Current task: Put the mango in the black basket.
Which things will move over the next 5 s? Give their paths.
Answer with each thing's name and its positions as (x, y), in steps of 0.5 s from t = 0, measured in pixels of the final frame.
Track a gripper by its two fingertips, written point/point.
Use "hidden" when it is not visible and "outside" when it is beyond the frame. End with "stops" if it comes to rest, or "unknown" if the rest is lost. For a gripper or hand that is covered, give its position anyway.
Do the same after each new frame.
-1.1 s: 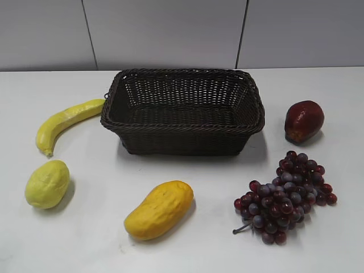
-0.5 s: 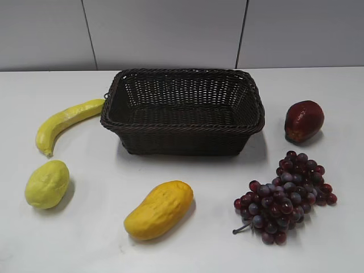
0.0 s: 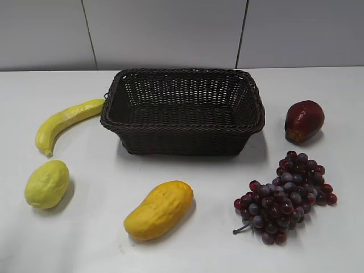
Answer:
orange-yellow mango: (159, 210) (159, 210) (158, 209) (164, 179) (180, 113) (195, 52) (180, 113) (190, 110) stops
robot's left gripper: outside (99, 129)/(125, 153) (152, 184)/(174, 215) (158, 191)/(178, 221) (162, 168)/(178, 192) (187, 45)/(208, 63) (173, 95)/(193, 114) (138, 52)/(160, 72) outside/(27, 27) outside outside

